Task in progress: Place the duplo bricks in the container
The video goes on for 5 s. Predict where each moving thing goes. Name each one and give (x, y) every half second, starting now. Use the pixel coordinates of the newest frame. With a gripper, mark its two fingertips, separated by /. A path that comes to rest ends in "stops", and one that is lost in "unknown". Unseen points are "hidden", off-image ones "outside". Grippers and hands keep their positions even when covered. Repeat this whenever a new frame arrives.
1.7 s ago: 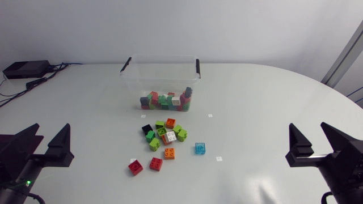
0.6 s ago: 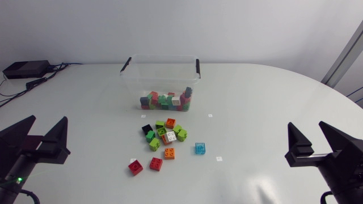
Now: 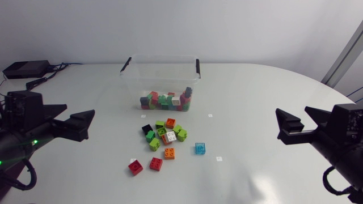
red duplo brick: (136, 167) (136, 167) (136, 167) (136, 167) hidden (136, 160) (133, 120) (130, 87) (134, 69) (141, 61) (153, 77)
translucent blue duplo brick: (200, 148) (200, 148) (200, 148) (200, 148) (200, 148) (200, 148) (200, 148) (200, 148) (201, 147) (203, 137) (197, 103)
robot's left gripper: (69, 109)/(98, 115) (98, 124)/(119, 137) (116, 151)/(130, 169) (126, 162)/(135, 176) (132, 167)/(138, 178) (133, 162)/(137, 169) (131, 122)/(135, 129) (128, 90)/(133, 95) (133, 72)/(138, 75) (140, 64)/(145, 66) (139, 66)/(151, 70)
robot's right gripper: (272, 112)/(302, 111) (257, 124)/(285, 121) (243, 150)/(265, 138) (231, 154)/(249, 136) (219, 158)/(234, 137) (211, 161)/(218, 136) (201, 163)/(203, 140) (199, 162)/(199, 142) (203, 155)/(203, 148) (205, 146)/(205, 138) (196, 115)/(199, 108)

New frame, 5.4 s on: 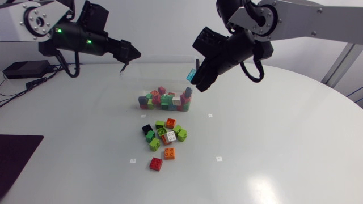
translucent blue duplo brick: (193, 75) (186, 63) (182, 59) (180, 71) (180, 86) (179, 92) (179, 92) (179, 92) (179, 92) (179, 92) hidden
red duplo brick: (156, 164) (156, 164) (156, 164) (156, 164) (156, 164) (157, 165) (153, 153) (144, 132) (137, 111) (135, 93) (134, 86)
robot's left gripper: (125, 52)/(142, 59) (135, 101)/(146, 120) (142, 129)/(147, 153) (149, 147)/(149, 174) (158, 153)/(156, 178) (158, 161)/(155, 180) (157, 167)/(156, 176) (150, 145)/(150, 155) (137, 108)/(139, 116) (135, 88)/(139, 94) (135, 88)/(139, 94)
robot's right gripper: (192, 85)/(196, 79) (184, 71)/(189, 66) (181, 66)/(186, 62) (177, 69)/(187, 61) (183, 69)/(199, 57) (182, 117)/(196, 99) (181, 133)/(194, 117) (181, 144)/(193, 128) (178, 146)/(188, 132) (178, 138)/(183, 132) (179, 139)/(186, 128)

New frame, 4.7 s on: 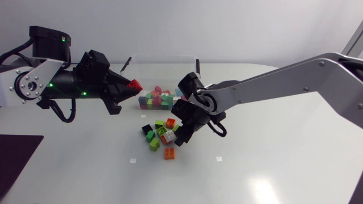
red duplo brick: (134, 86) (133, 86) (134, 75) (139, 82) (145, 88) (148, 90) stops
lime green duplo brick: hidden (182, 136) hidden hidden hidden hidden (179, 69) (179, 77) (180, 91) (180, 99) (180, 99)
robot's left gripper: (135, 87)/(139, 94) (134, 87)/(138, 94) (134, 77)/(139, 83) (139, 67)/(144, 71) (137, 64)/(148, 71) (121, 63)/(137, 75) (128, 95)/(138, 112) (135, 112)/(143, 130) (140, 122)/(146, 141) (143, 124)/(149, 142) (145, 122)/(151, 138)
robot's right gripper: (179, 140)/(185, 132) (180, 141)/(187, 130) (181, 141)/(187, 133) (182, 132)/(186, 125) (185, 110)/(191, 104) (181, 81)/(187, 76) (177, 72)/(184, 67) (175, 69)/(181, 65) (171, 67)/(188, 56) (179, 86)/(198, 73) (179, 125)/(195, 109)

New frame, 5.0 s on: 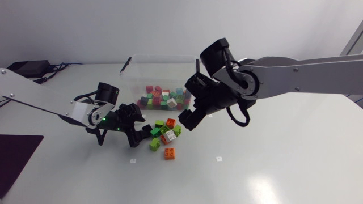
black duplo brick: (147, 129) (147, 130) (138, 126) (125, 112) (123, 102) (121, 86) (130, 66) (139, 79) (156, 89) (159, 93) (159, 94)
lime green duplo brick: (178, 130) (178, 130) hidden hidden hidden hidden hidden hidden hidden hidden (179, 78)
robot's left gripper: (145, 122)/(151, 138) (151, 130)/(153, 136) (142, 126)/(144, 132) (129, 113)/(131, 120) (127, 101)/(130, 108) (125, 87)/(129, 94) (132, 66)/(136, 71) (140, 64)/(147, 69) (129, 52)/(144, 64) (129, 79)/(141, 97) (138, 104)/(145, 126)
robot's right gripper: (179, 125)/(195, 109) (178, 140)/(191, 124) (175, 136)/(187, 121) (173, 139)/(184, 124) (174, 136)/(182, 125) (177, 136)/(181, 131) (178, 124)/(183, 118) (179, 110)/(184, 104) (178, 79)/(184, 74) (175, 68)/(181, 64) (174, 69)/(180, 65)

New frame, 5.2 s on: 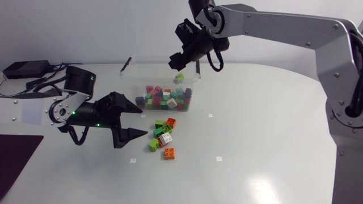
lime green duplo brick: (179, 78) (173, 96) (173, 96) (172, 96) (172, 96) (172, 96) hidden hidden hidden hidden hidden
lime green duplo brick: (154, 145) (154, 145) (154, 147) (153, 148) (152, 148) (149, 146) (135, 125) (121, 107) (113, 83) (119, 68) (132, 71)
robot's left gripper: (143, 114)/(148, 137) (154, 132)/(154, 156) (156, 141)/(154, 165) (154, 142)/(152, 165) (155, 148)/(153, 163) (151, 146)/(150, 154) (138, 126)/(138, 134) (122, 107)/(125, 114) (113, 80)/(117, 86) (117, 68)/(122, 72) (133, 65)/(138, 68)
robot's right gripper: (172, 70)/(184, 63) (175, 73)/(192, 63) (181, 100)/(198, 87) (179, 106)/(196, 92) (174, 124)/(188, 107) (176, 156)/(183, 133) (174, 168)/(178, 145) (173, 168)/(177, 147) (171, 166)/(173, 150) (170, 163)/(172, 155) (174, 148)/(176, 140)

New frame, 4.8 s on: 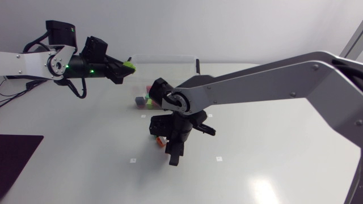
lime green duplo brick: (129, 67) (136, 77) (143, 87) (149, 96) stops
orange duplo brick: hidden hidden hidden (172, 60) (175, 75) (177, 91) (178, 97) (178, 97) hidden hidden (178, 97)
lime green duplo brick: hidden hidden hidden (159, 124) (159, 124) (159, 124) (159, 124) (159, 124) (158, 127) (149, 123) (134, 107)
robot's left gripper: (130, 69)/(135, 72) (135, 63)/(146, 70) (122, 59)/(137, 71) (128, 86)/(138, 104) (144, 109)/(149, 128) (150, 114)/(154, 133) (154, 118)/(158, 137) (158, 117)/(161, 133) (162, 126)/(162, 131) (151, 123)/(152, 129) (133, 103)/(135, 108)
robot's right gripper: (173, 156)/(174, 148) (178, 135)/(181, 127) (174, 97)/(178, 90) (173, 68)/(179, 63) (169, 60)/(175, 56) (164, 69)/(179, 60) (169, 73)/(187, 62) (173, 113)/(189, 98) (166, 132)/(180, 115) (165, 145)/(179, 132) (163, 144)/(177, 133)

